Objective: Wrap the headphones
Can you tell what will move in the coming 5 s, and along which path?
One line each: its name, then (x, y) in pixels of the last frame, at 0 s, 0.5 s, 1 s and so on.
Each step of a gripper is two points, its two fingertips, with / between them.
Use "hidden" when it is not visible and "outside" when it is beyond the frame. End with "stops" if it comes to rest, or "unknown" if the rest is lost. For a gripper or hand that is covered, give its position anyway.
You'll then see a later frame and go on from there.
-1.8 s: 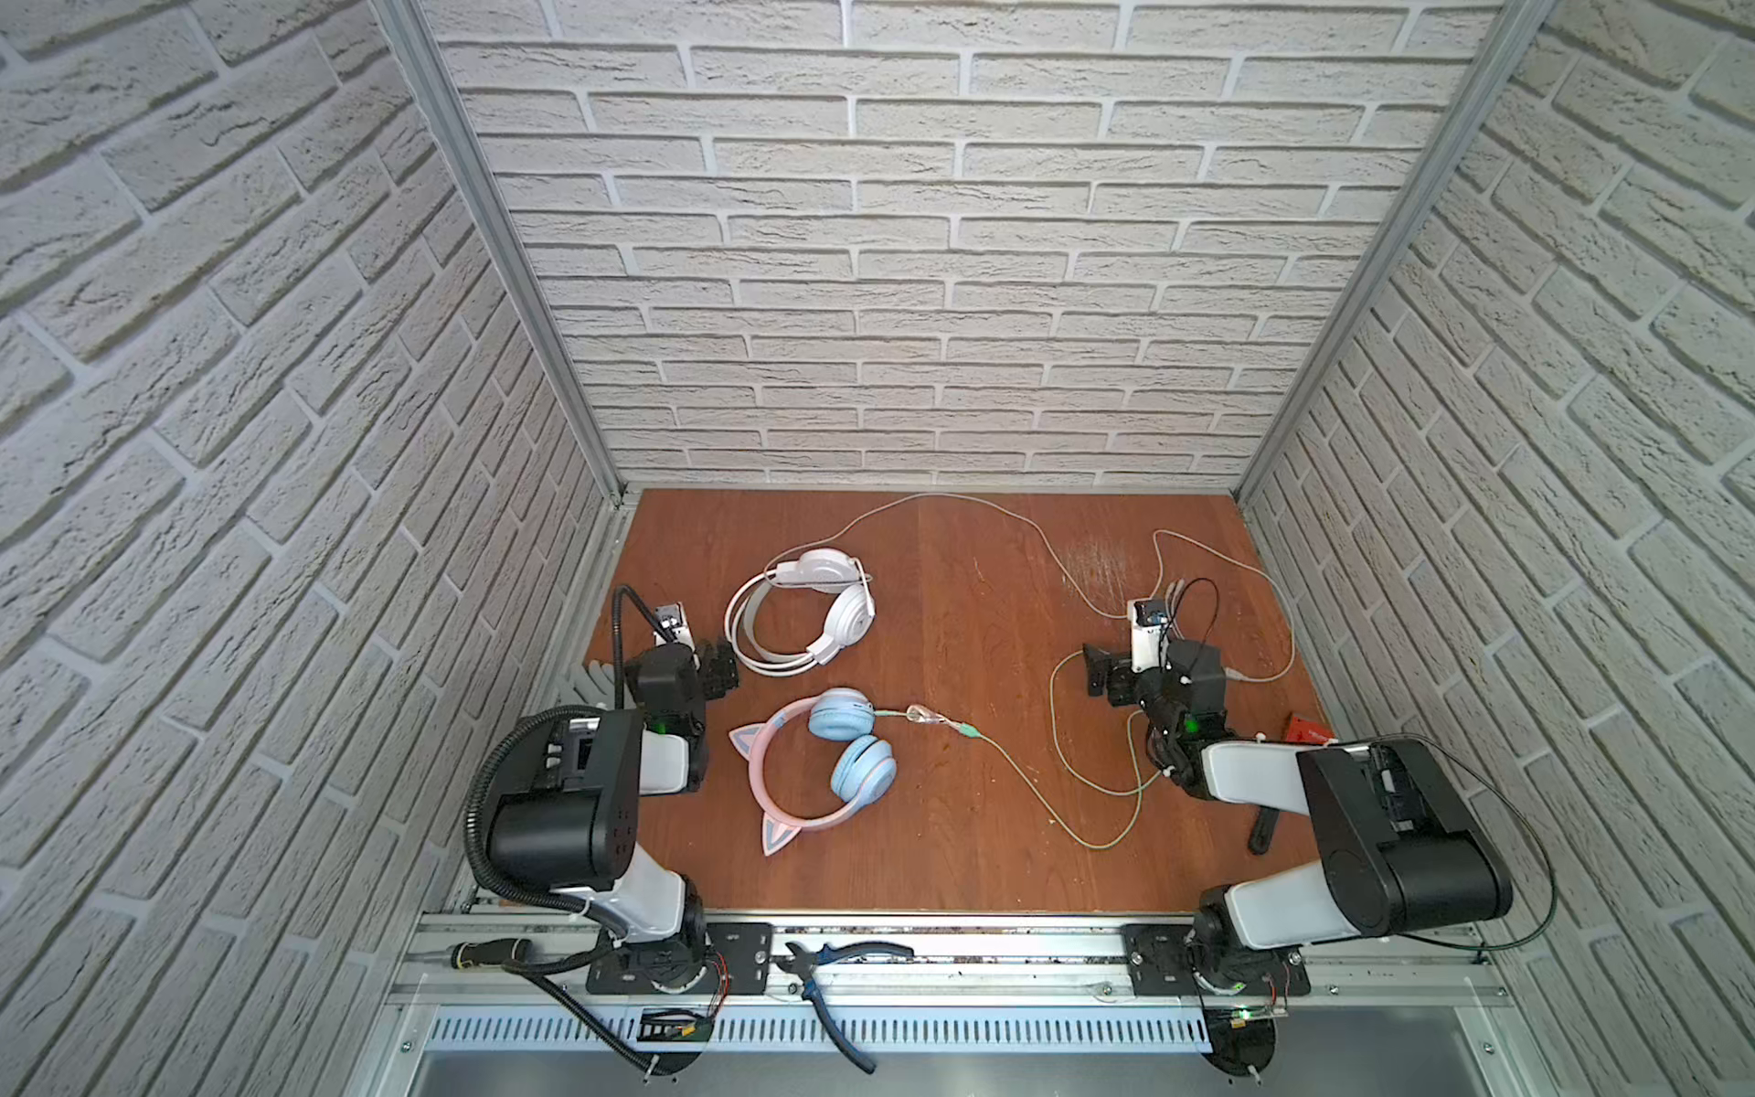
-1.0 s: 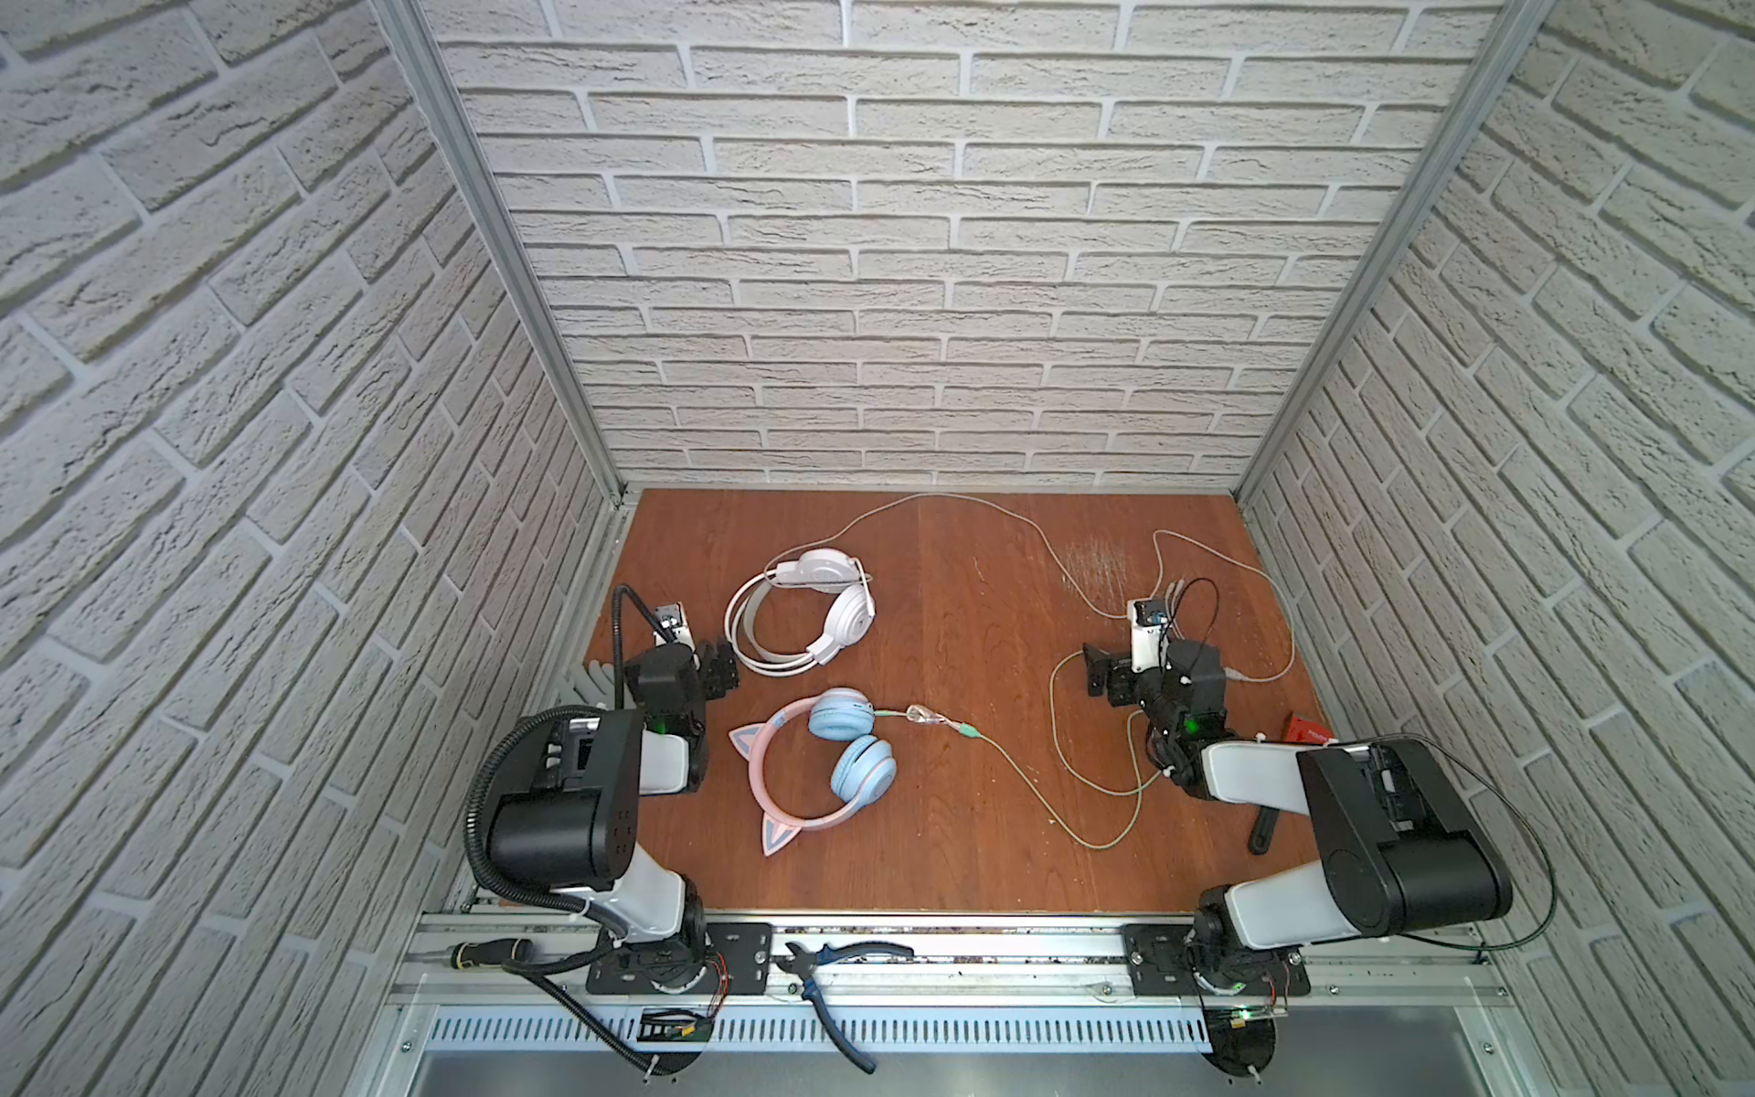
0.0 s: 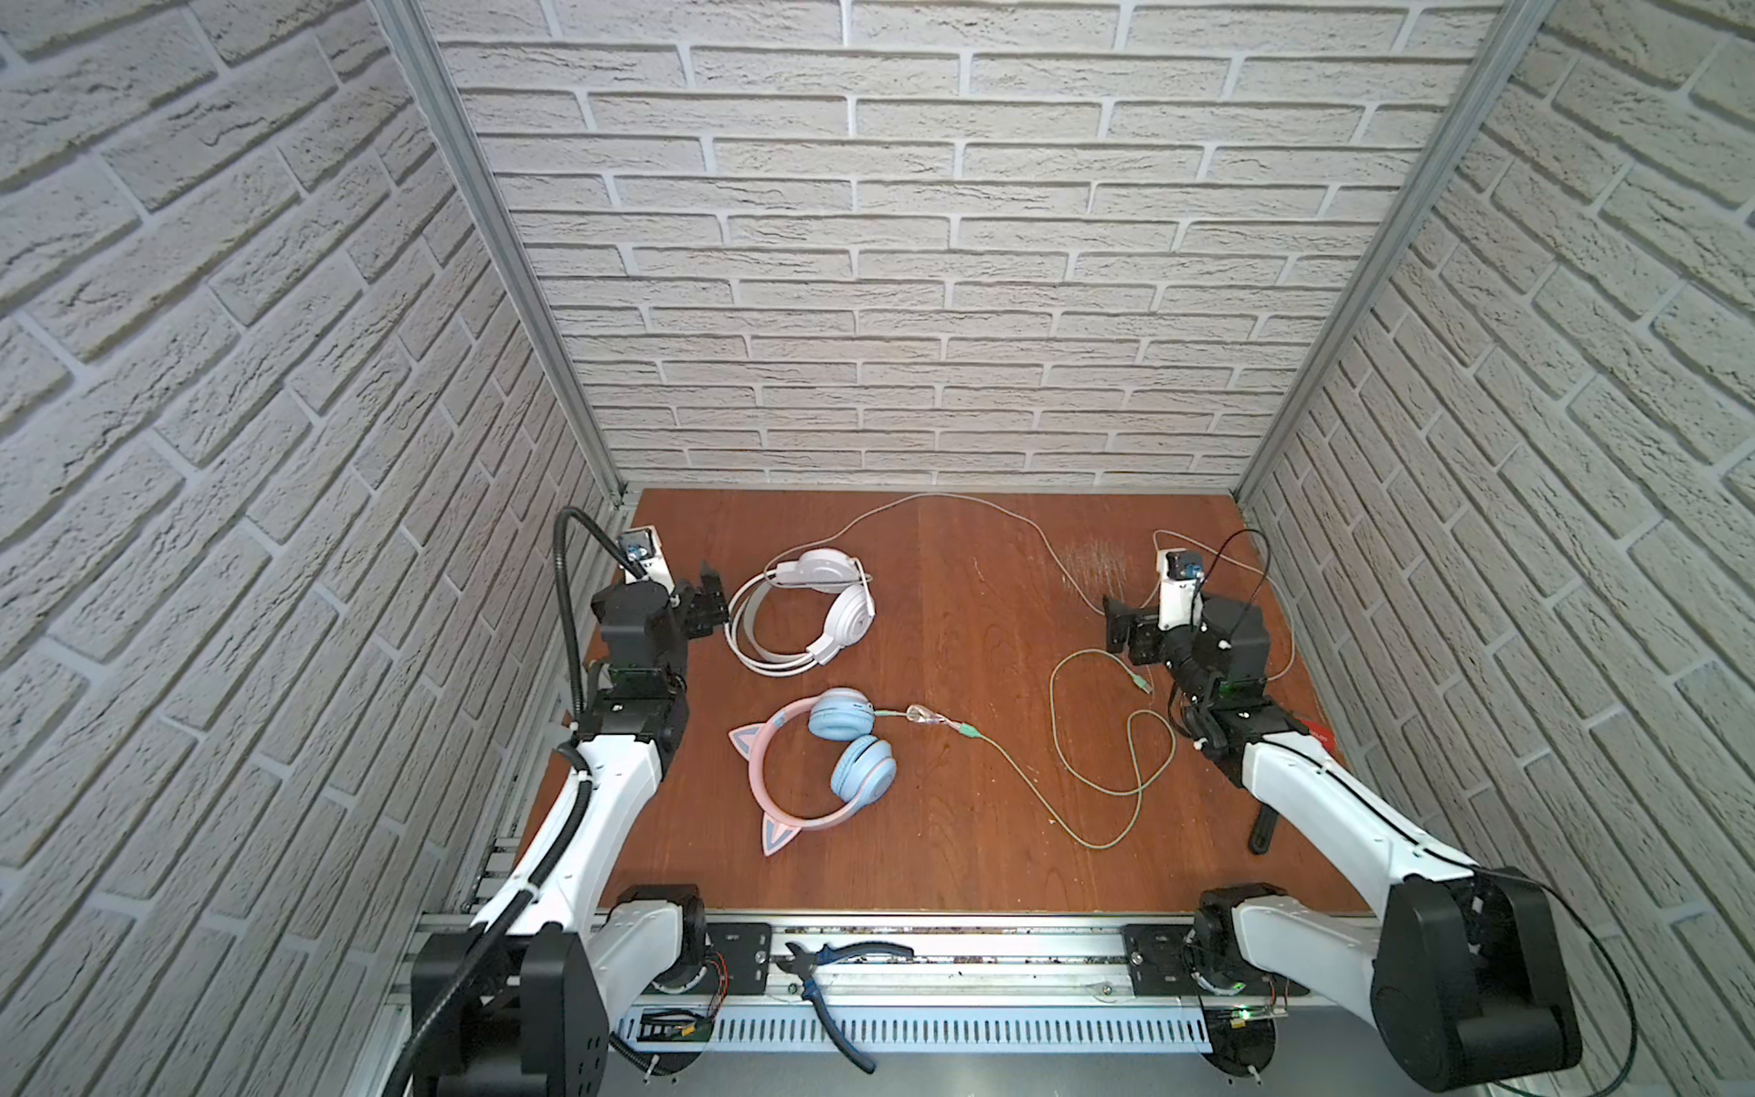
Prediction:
pink and blue cat-ear headphones: (817, 762) (817, 762) (817, 762) (817, 762) (816, 762) (815, 762) (818, 759) (837, 715) (853, 683) (843, 659) (825, 632)
thin green headphone cable: (1069, 754) (1069, 754) (1069, 754) (1069, 754) (1069, 754) (1069, 754) (1069, 754) (1072, 746) (1075, 738) (1063, 727) (1050, 711)
left gripper: (702, 570)/(721, 573) (717, 643)/(740, 639) (731, 715)/(760, 705) (746, 787)/(779, 771) (748, 785)/(776, 772) (750, 783)/(773, 773) (752, 780)/(771, 771) (770, 730)/(784, 720) (784, 688)/(795, 677) (776, 671)/(787, 660) (761, 652)/(771, 640)
right gripper: (1105, 601)/(1111, 644) (1091, 620)/(1100, 662) (1076, 639)/(1089, 679) (1061, 658)/(1078, 697) (1060, 659)/(1077, 698) (1059, 660)/(1076, 699) (1056, 662)/(1074, 700) (1030, 680)/(1051, 714) (995, 694)/(1017, 724) (990, 720)/(1010, 746) (990, 743)/(1004, 761)

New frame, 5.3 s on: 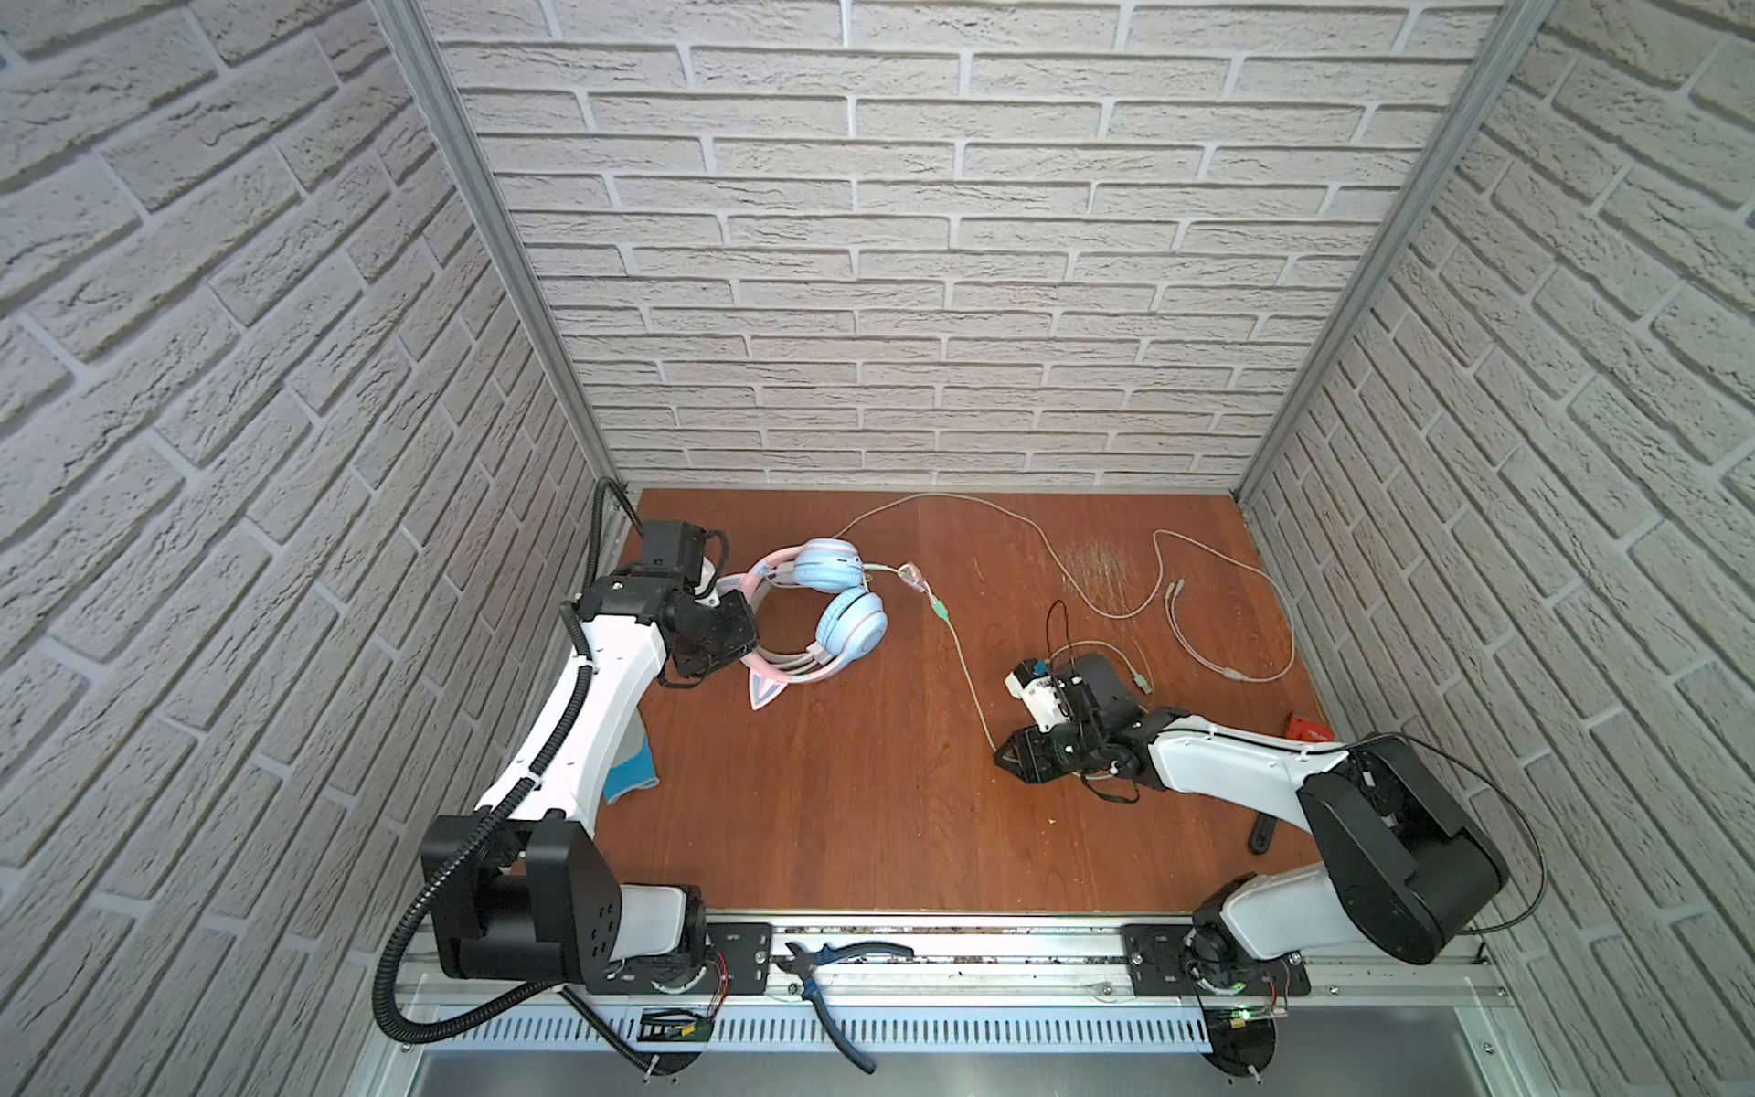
pink and blue cat-ear headphones: (809, 614) (814, 614) (814, 614) (820, 617) (838, 619) (854, 624) (870, 635) (883, 653) (892, 669) (898, 680) (902, 687)
thin green headphone cable: (1042, 697) (1039, 694) (1037, 694) (1039, 694) (1011, 705) (983, 715) (965, 723) (978, 716) (986, 709) (992, 704) (997, 700)
left gripper: (746, 639)/(754, 625) (749, 639)/(760, 625) (749, 639)/(760, 625) (754, 642)/(765, 628) (776, 647)/(787, 635) (794, 653)/(806, 642) (808, 660)/(822, 649) (816, 670)/(831, 661) (821, 679)/(838, 672) (827, 684)/(844, 679) (833, 688)/(849, 685)
right gripper: (995, 754)/(1001, 762) (984, 746)/(990, 754) (976, 738)/(984, 749) (982, 746)/(993, 757) (946, 760)/(955, 769) (913, 765)/(921, 772) (887, 751)/(895, 757) (889, 725)/(897, 731) (908, 711)/(916, 716) (924, 694)/(933, 699) (924, 678)/(935, 683)

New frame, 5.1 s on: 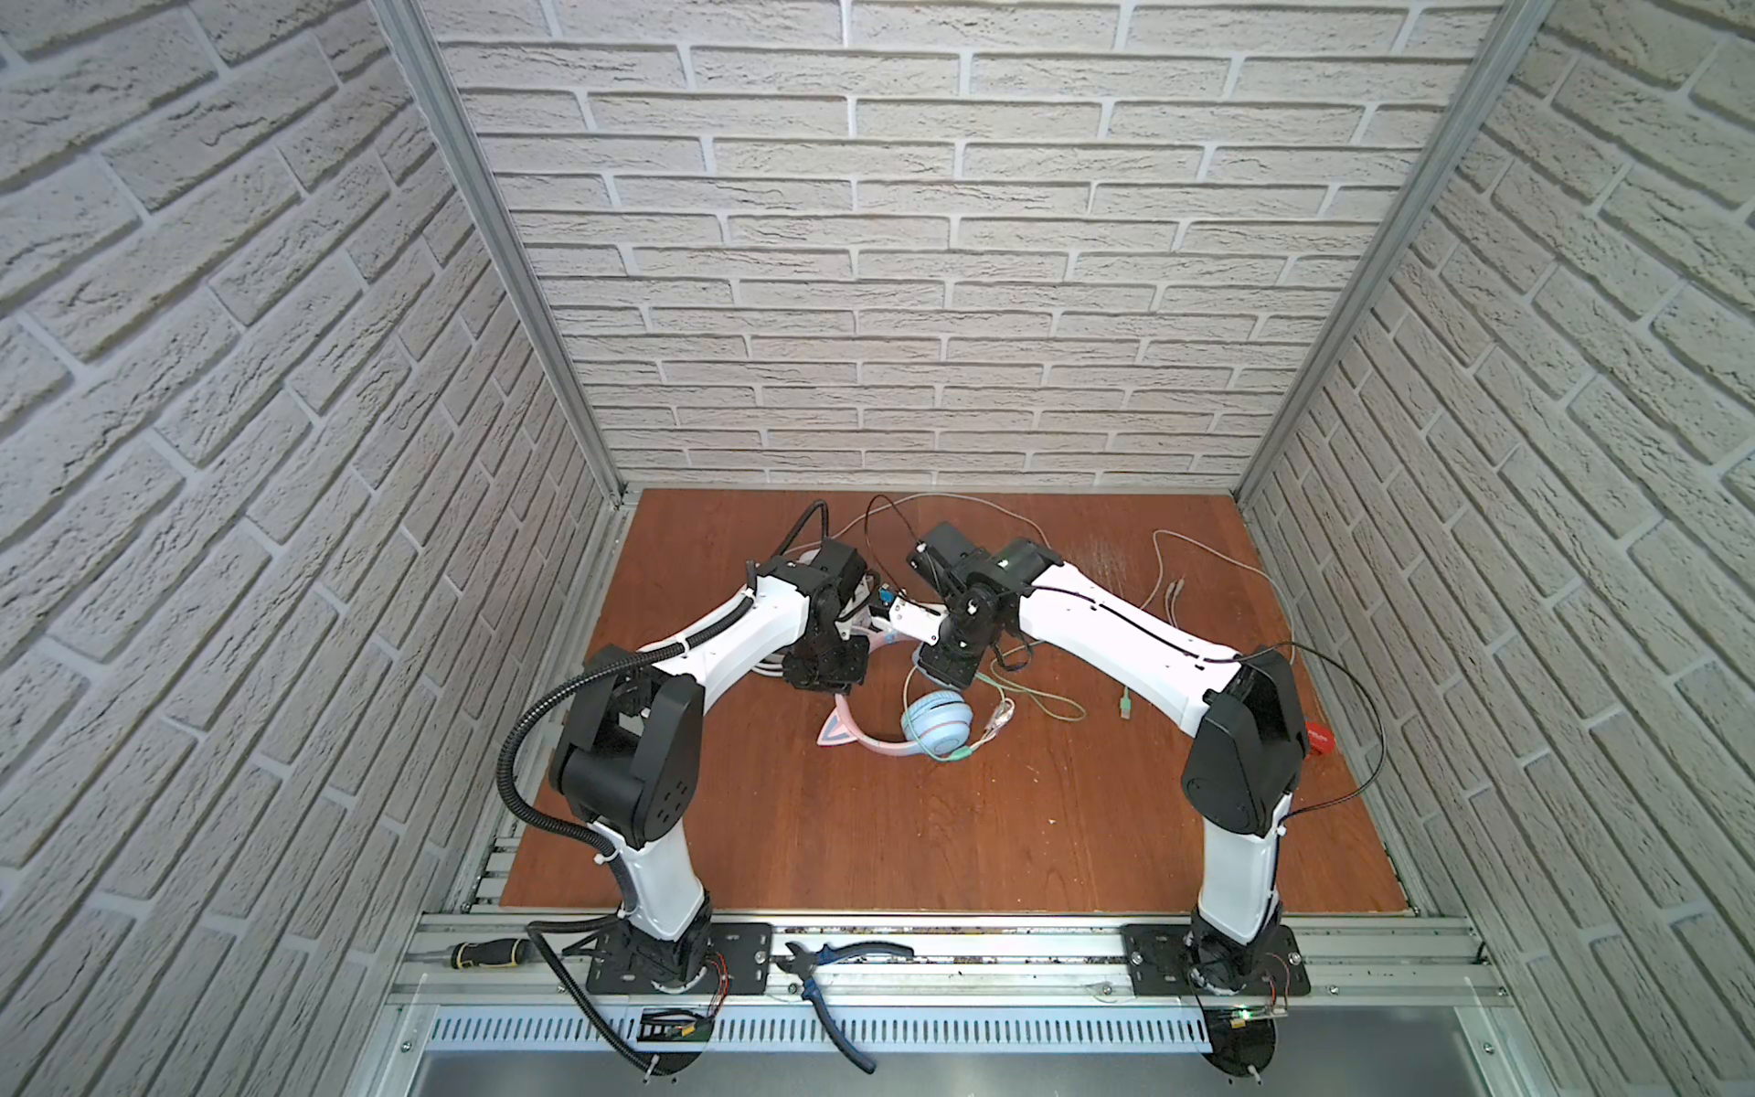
thin green headphone cable: (998, 699) (998, 699) (995, 698) (994, 706) (993, 712) (991, 717) (989, 721) (986, 721) stops
right gripper: (924, 675)/(935, 680) (925, 661)/(936, 668) (931, 648)/(942, 656) (942, 629)/(950, 637) (980, 623)/(988, 631) (1011, 646)/(1019, 654) (1015, 669)/(1024, 677) (1011, 675)/(1019, 683) (1006, 686)/(1015, 700) (990, 704)/(1001, 725) (980, 691)/(991, 714)

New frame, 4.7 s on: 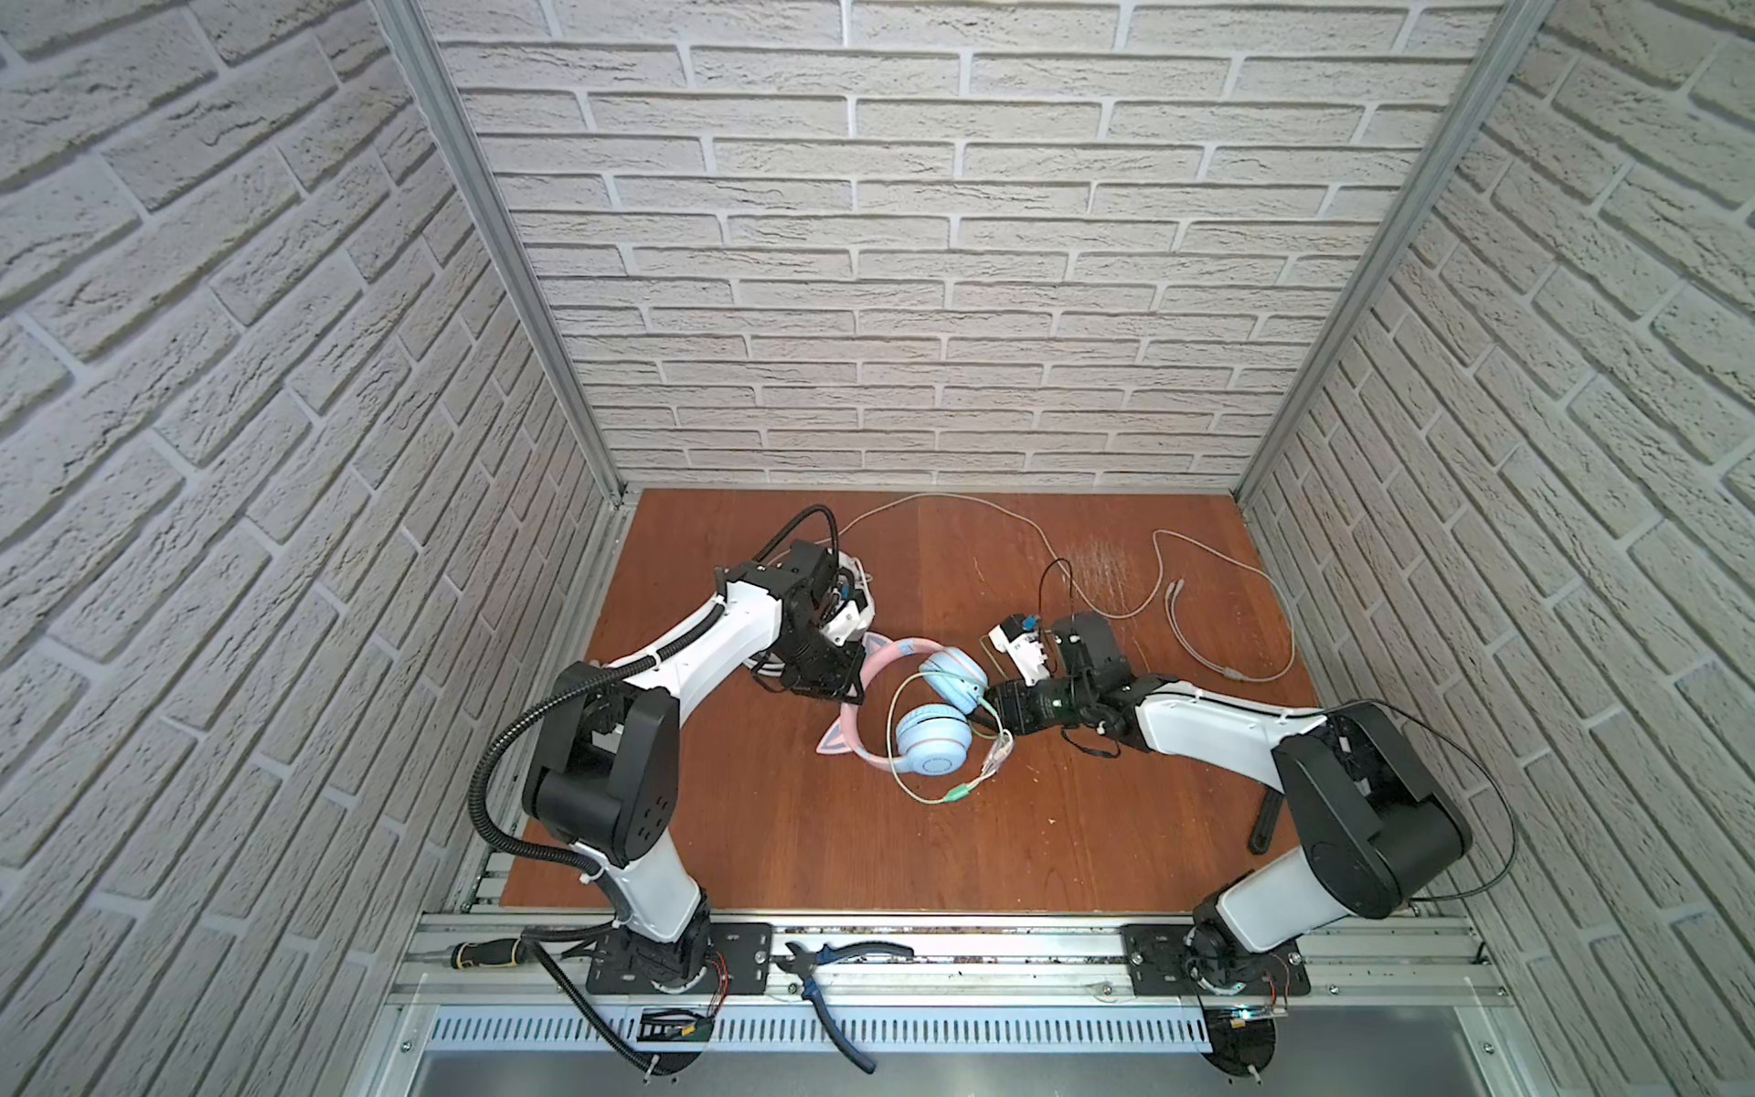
right gripper: (982, 699)/(993, 721) (979, 686)/(990, 710) (977, 674)/(990, 699) (972, 661)/(986, 679) (993, 702)/(1006, 721) (984, 721)/(998, 743) (979, 705)/(993, 724) (977, 675)/(989, 689) (970, 649)/(978, 657) (967, 655)/(976, 664) (967, 666)/(975, 674)

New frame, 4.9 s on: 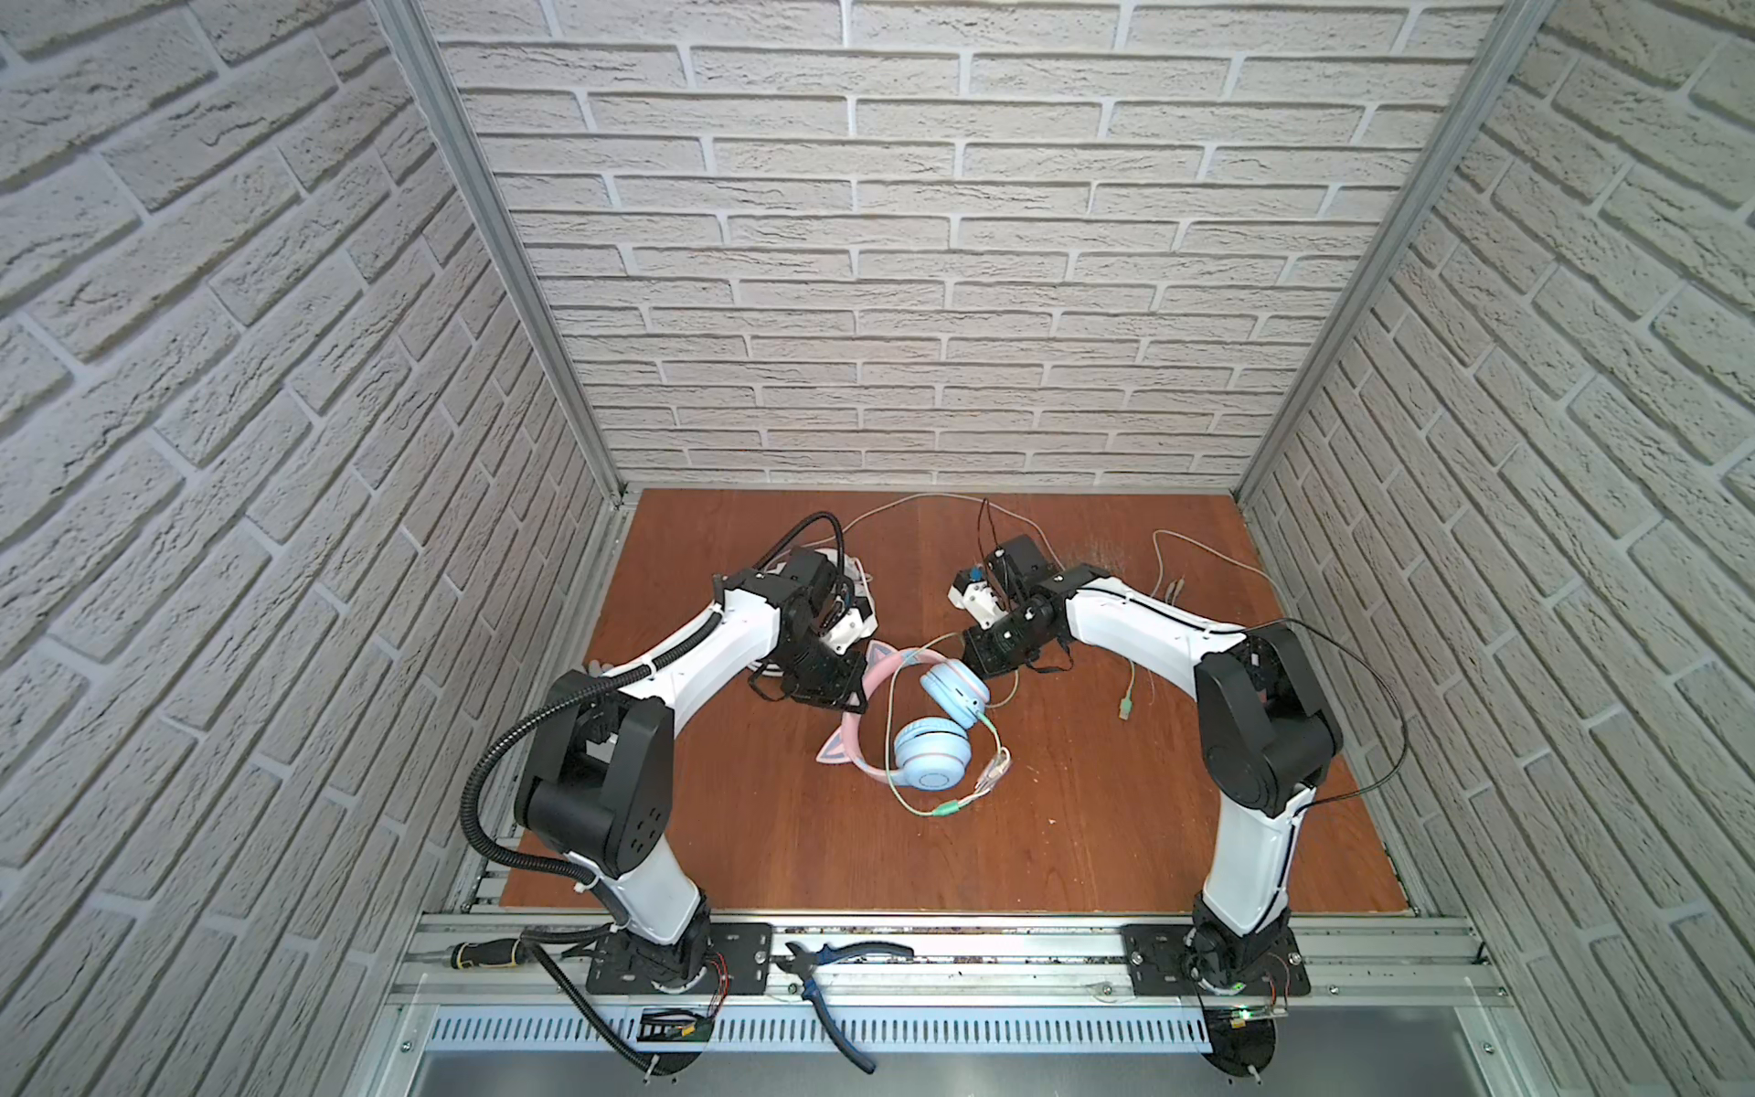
pink and blue cat-ear headphones: (905, 716) (896, 691) (888, 672) (881, 650) (871, 613) (856, 597) (853, 593) stops
thin green headphone cable: (979, 716) (974, 691) (969, 677) stops
left gripper: (845, 710)/(864, 702) (838, 690)/(850, 679) (830, 677)/(840, 666) (822, 661)/(833, 651) (814, 627)/(825, 616) (799, 611)/(810, 600) (795, 609)/(806, 598) (795, 609)/(806, 598) (793, 609)/(803, 598) (787, 625)/(798, 614) (784, 623)/(795, 612)
right gripper: (965, 661)/(973, 669) (972, 684)/(980, 692) (971, 698)/(979, 706) (966, 711)/(974, 719) (958, 727)/(966, 732) (963, 739)/(972, 745) (960, 742)/(969, 750) (957, 745)/(967, 753) (968, 746)/(979, 754) (987, 757)/(998, 762) (990, 754)/(1006, 768)

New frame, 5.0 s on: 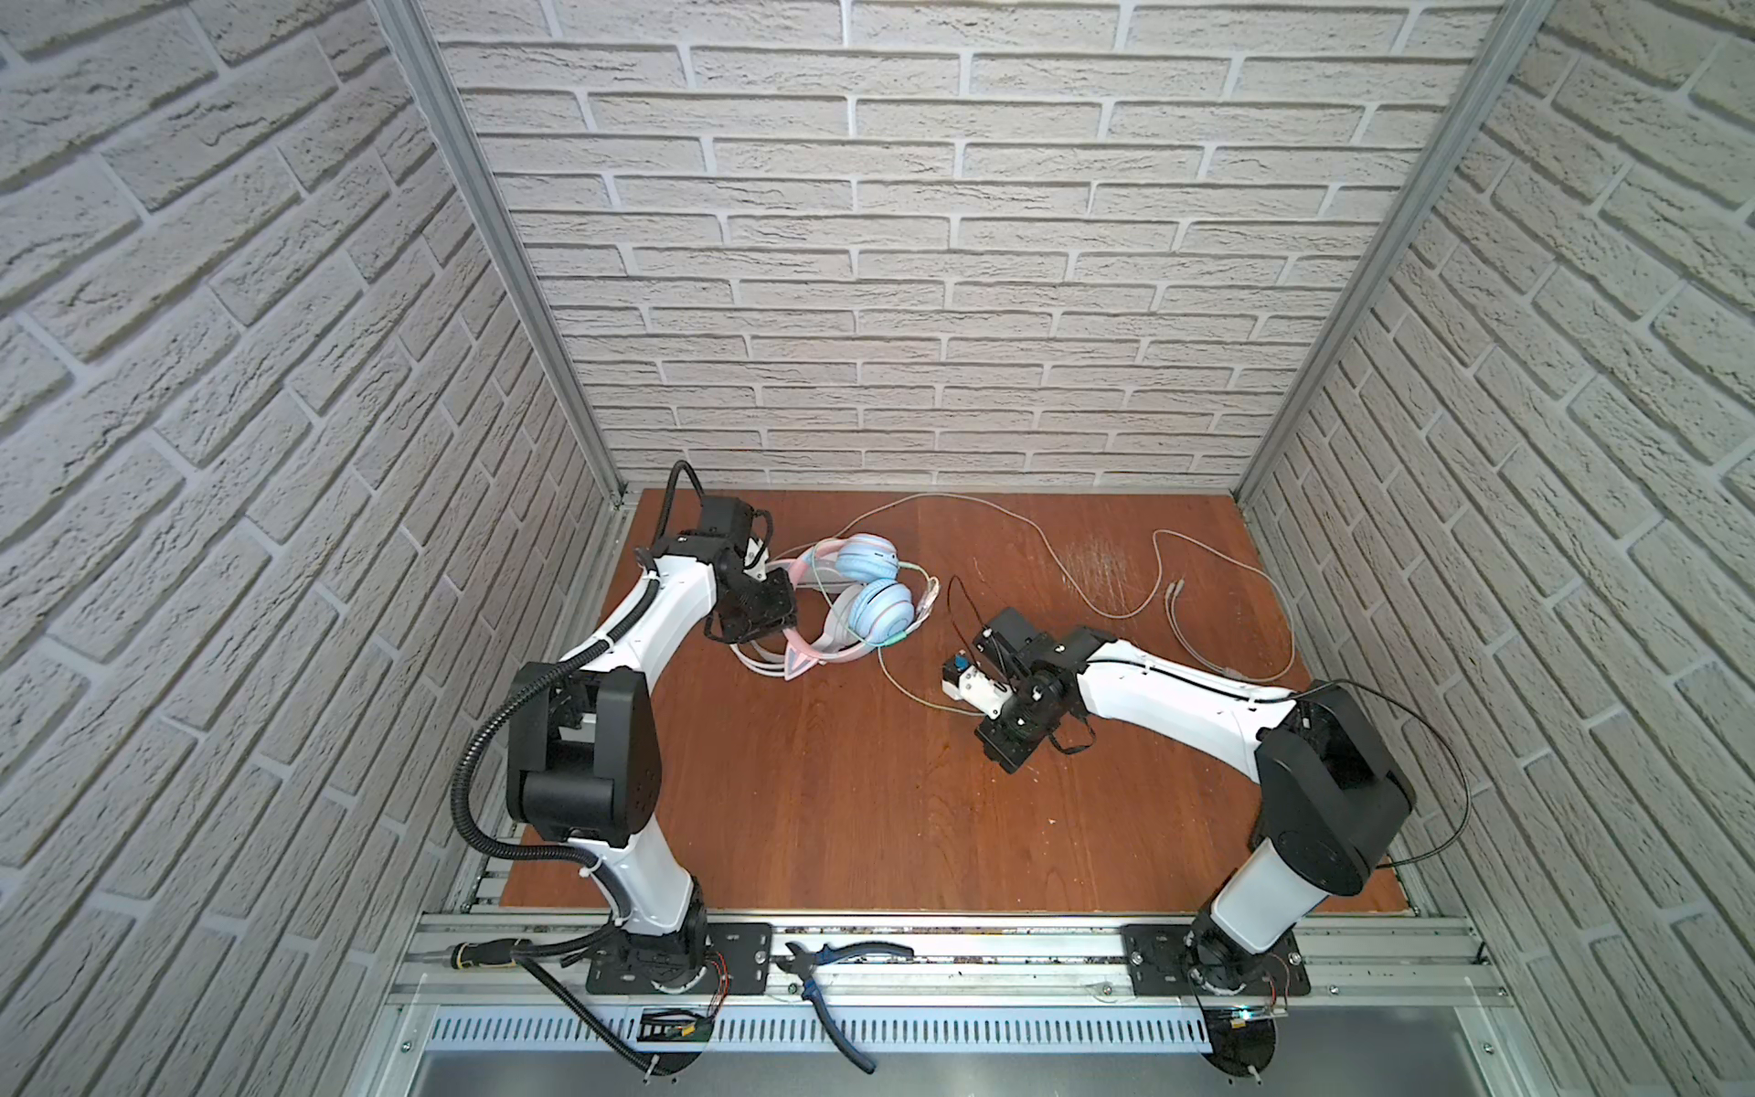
pink and blue cat-ear headphones: (842, 601) (842, 601) (842, 601) (842, 602) (842, 603) (845, 607) (856, 612) (874, 620) (898, 641) (917, 661) (929, 669)
thin green headphone cable: (962, 666) (965, 664) (965, 662) (967, 658) (971, 659) (978, 666) (988, 675) stops
left gripper: (784, 623)/(795, 612) (784, 623)/(795, 612) (784, 623)/(795, 612) (784, 624)/(795, 613) (784, 625)/(795, 614) (787, 629)/(798, 618) (793, 631)/(805, 620) (812, 630)/(828, 621) (835, 641)/(852, 635) (854, 653)/(870, 647) (864, 658)/(882, 653)
right gripper: (990, 754)/(1006, 768) (1015, 710)/(1037, 730) (1005, 699)/(1033, 716) (994, 686)/(1025, 700) (993, 680)/(1022, 694) (997, 684)/(1025, 699) (997, 698)/(1027, 713) (1012, 690)/(1038, 702) (1013, 645)/(1038, 660) (993, 616)/(1016, 632) (980, 600)/(1000, 616)

